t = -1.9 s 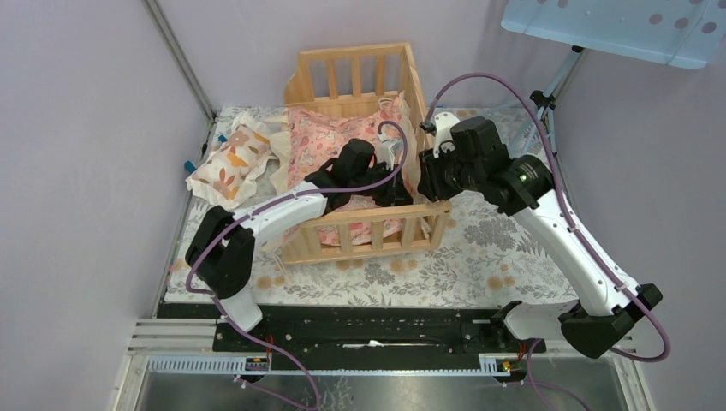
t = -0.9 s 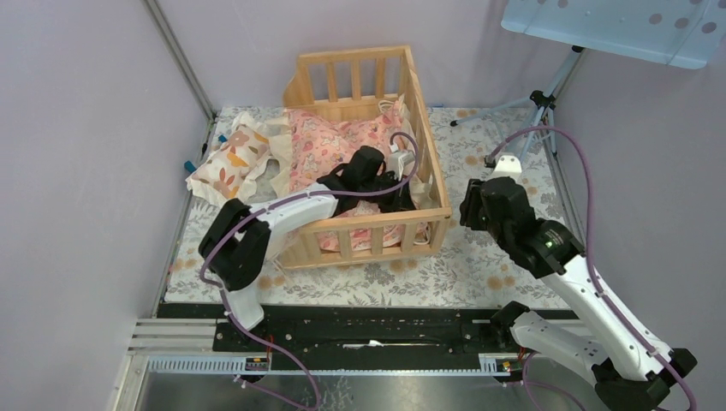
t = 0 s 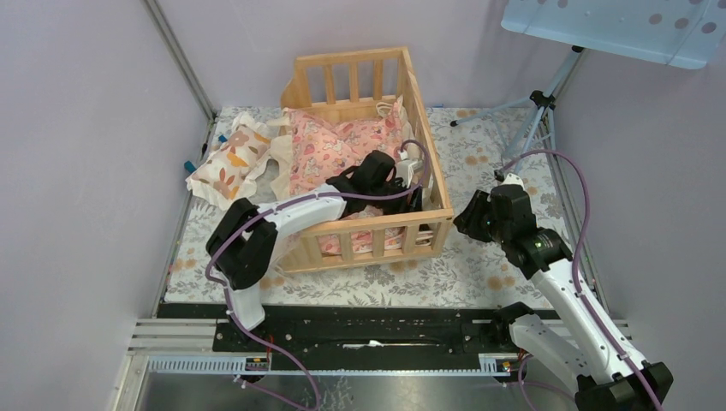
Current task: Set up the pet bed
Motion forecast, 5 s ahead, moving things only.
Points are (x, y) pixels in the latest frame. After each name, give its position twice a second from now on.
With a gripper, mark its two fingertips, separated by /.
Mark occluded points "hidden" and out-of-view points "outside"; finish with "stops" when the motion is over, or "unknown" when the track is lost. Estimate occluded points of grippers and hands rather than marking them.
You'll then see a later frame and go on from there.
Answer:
robot's left gripper: (418, 224)/(428, 228) (406, 211)/(418, 217) (417, 224)/(424, 229) (422, 231)/(427, 234) (429, 233)/(430, 234) (429, 228)/(432, 229) (429, 220)/(431, 221) (421, 211)/(424, 212) stops
robot's right gripper: (456, 220)/(466, 223) (456, 222)/(467, 225) (455, 225)/(465, 228) (460, 225)/(468, 228) (450, 239)/(454, 241) (440, 244)/(442, 246) (429, 244)/(430, 246) (440, 220)/(441, 224) (439, 212)/(440, 216) (445, 210)/(445, 210) (455, 229)/(455, 229)

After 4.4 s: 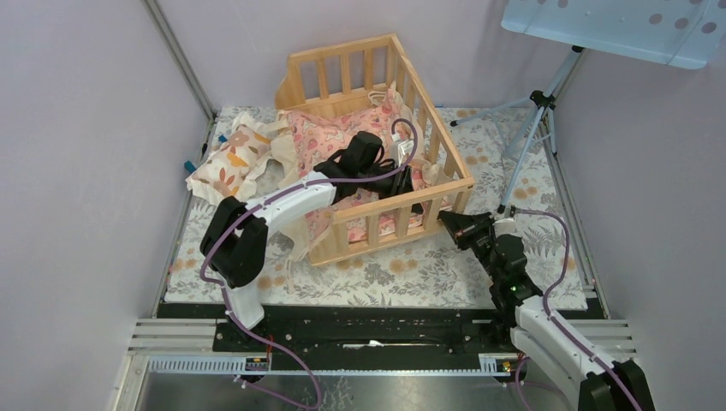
robot's right gripper: (442, 211)/(442, 211) (453, 226)/(453, 226) (465, 233)/(465, 233) (482, 223)/(482, 223) (489, 217)/(494, 220) (452, 236)/(472, 245) (453, 238)/(468, 251) (474, 232)/(488, 249) (484, 215)/(502, 231) (452, 230)/(471, 238) (458, 226)/(467, 232)

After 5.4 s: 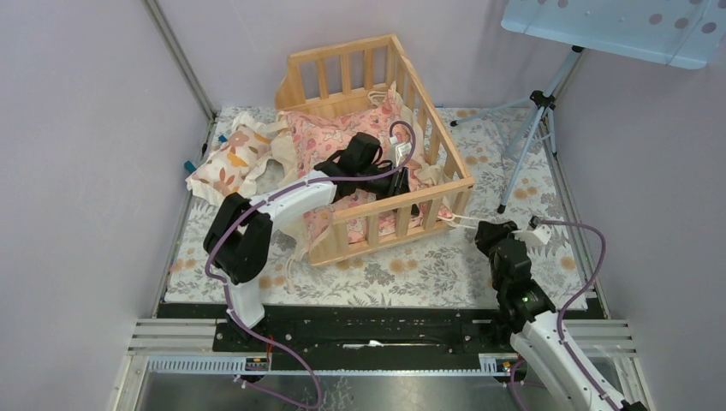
robot's left gripper: (416, 211)/(419, 212) (417, 211)/(419, 211) (430, 204)/(434, 206) (440, 199)/(446, 205) (441, 199)/(446, 207) (439, 201)/(443, 206) (414, 198)/(427, 210) (417, 200)/(417, 200) (417, 192)/(421, 194) (416, 189)/(423, 192) (434, 203)/(437, 205)
robot's right gripper: (482, 222)/(484, 223) (496, 213)/(512, 228) (491, 216)/(507, 229) (489, 218)/(506, 231) (487, 219)/(504, 231) (486, 219)/(503, 232) (485, 220)/(503, 233) (485, 220)/(504, 233) (478, 218)/(499, 230) stops

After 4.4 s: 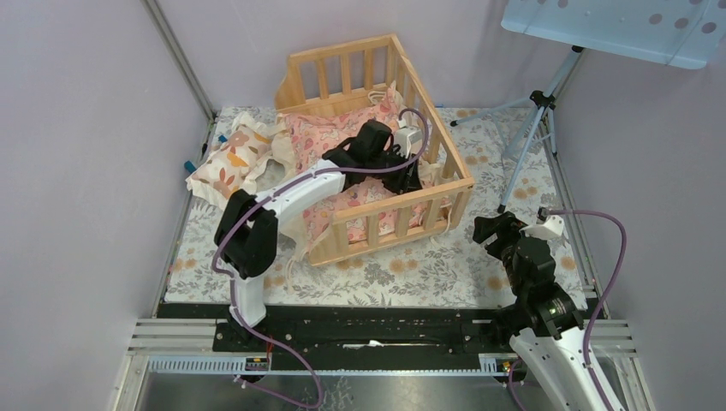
robot's left gripper: (418, 191)/(424, 194) (429, 199)/(433, 202) (431, 211)/(437, 215) (438, 206)/(439, 206) (449, 195)/(450, 196) (461, 192)/(462, 192) (464, 188)/(469, 189) (455, 192)/(464, 194) (438, 196)/(448, 201) stops
robot's right gripper: (478, 218)/(498, 229) (478, 218)/(498, 229) (478, 218)/(498, 229) (478, 218)/(499, 229) (478, 218)/(498, 230) (479, 218)/(499, 230) (478, 219)/(498, 231) (481, 218)/(501, 232) (482, 219)/(502, 232) (454, 220)/(471, 228) (445, 218)/(458, 222)

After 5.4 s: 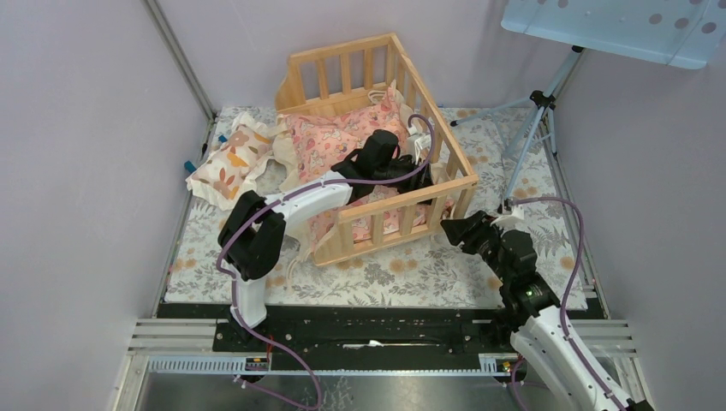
robot's left gripper: (438, 200)/(444, 203) (438, 200)/(443, 203) (436, 195)/(443, 202) (433, 184)/(441, 201) (434, 176)/(443, 198) (434, 177)/(443, 198) (439, 182)/(448, 200) (438, 184)/(447, 200) (430, 184)/(444, 197) (427, 178)/(446, 196) (430, 190)/(431, 191)
robot's right gripper: (442, 221)/(453, 224) (445, 225)/(447, 226) (452, 209)/(452, 209) (449, 202)/(449, 202) (445, 197)/(445, 197) (460, 187)/(463, 198) (470, 208)/(479, 219) (456, 216)/(472, 225) (459, 214)/(473, 222) (469, 213)/(483, 222) (473, 211)/(488, 221)

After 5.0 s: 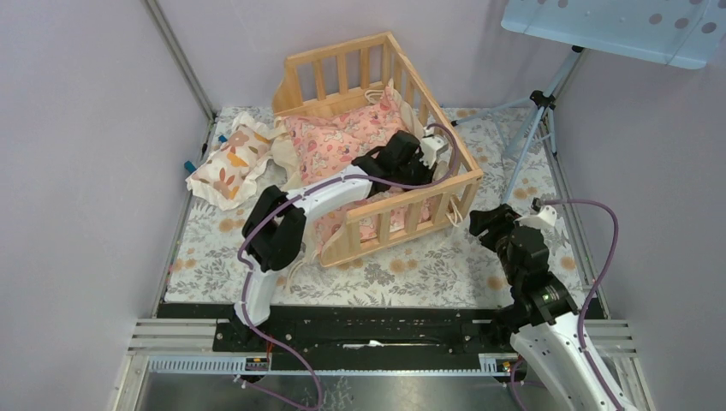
robot's left gripper: (430, 190)/(431, 191) (427, 181)/(428, 181) (440, 189)/(441, 189) (445, 194)/(446, 194) (419, 187)/(419, 187) (422, 183)/(422, 183) (435, 199)/(435, 199) (440, 204)/(445, 206) (425, 190)/(438, 195) (386, 171)/(404, 178) (358, 169)/(380, 176)
robot's right gripper: (473, 212)/(488, 221) (477, 200)/(490, 208) (482, 199)/(495, 207) (483, 203)/(495, 211) (482, 205)/(495, 213) (483, 205)/(495, 214) (484, 207)/(496, 215) (484, 208)/(499, 218) (490, 175)/(517, 187) (441, 119)/(474, 119) (421, 103)/(448, 98)

